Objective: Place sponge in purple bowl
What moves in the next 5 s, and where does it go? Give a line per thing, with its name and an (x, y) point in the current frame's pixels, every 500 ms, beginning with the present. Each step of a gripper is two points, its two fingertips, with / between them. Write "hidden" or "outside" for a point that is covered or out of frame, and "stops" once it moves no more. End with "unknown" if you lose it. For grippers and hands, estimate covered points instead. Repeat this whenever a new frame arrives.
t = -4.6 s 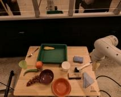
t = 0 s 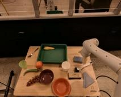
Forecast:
blue sponge: (78, 59) (78, 59) (78, 59) (78, 59) (78, 59) (78, 59) (78, 58) (77, 57) (77, 57) (76, 56) (76, 55)
robot's right gripper: (84, 64)/(79, 54) (83, 65)/(78, 55) (83, 65)/(78, 55) (81, 64)/(78, 54) (79, 65)/(76, 55) (78, 63)/(77, 58) (78, 61)/(78, 60) (79, 60)/(79, 60) (80, 55)/(79, 54) (79, 52)/(79, 51) (77, 54)/(77, 53)

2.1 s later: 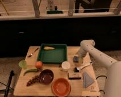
blue sponge: (78, 59) (78, 59) (77, 58) (77, 57) (77, 56) (76, 56) (76, 55) (75, 56) (73, 58) (71, 61) (69, 64)
robot's right gripper: (79, 65)/(76, 55) (78, 62)/(77, 58) (78, 61)/(78, 60) (79, 59)/(79, 59) (79, 54)/(79, 53) (79, 51)/(78, 51) (77, 54)/(76, 54) (74, 56)/(73, 56) (71, 59)/(70, 58) (68, 61)/(67, 60) (65, 64)/(64, 63)

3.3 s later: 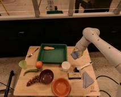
blue sponge: (76, 55) (74, 57) (71, 60) (69, 63) (67, 66) (65, 68) (63, 71) (61, 74) (59, 76) (57, 79) (57, 79)
robot's right gripper: (75, 56)/(74, 55) (72, 58)/(72, 57) (70, 59)/(69, 59) (67, 63)/(66, 62) (63, 66)/(63, 66) (60, 69)/(60, 69) (59, 73)/(58, 72) (59, 76)/(59, 76) (58, 78)/(57, 77) (57, 79)/(56, 79) (56, 80)/(55, 80)

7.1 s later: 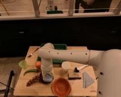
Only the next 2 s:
blue sponge: (48, 77) (46, 77) (45, 77) (44, 77) (43, 78)
robot's right gripper: (47, 79)/(46, 79) (45, 79)/(44, 79) (44, 79)/(43, 79) (46, 79)/(40, 80) (50, 78)/(36, 81)

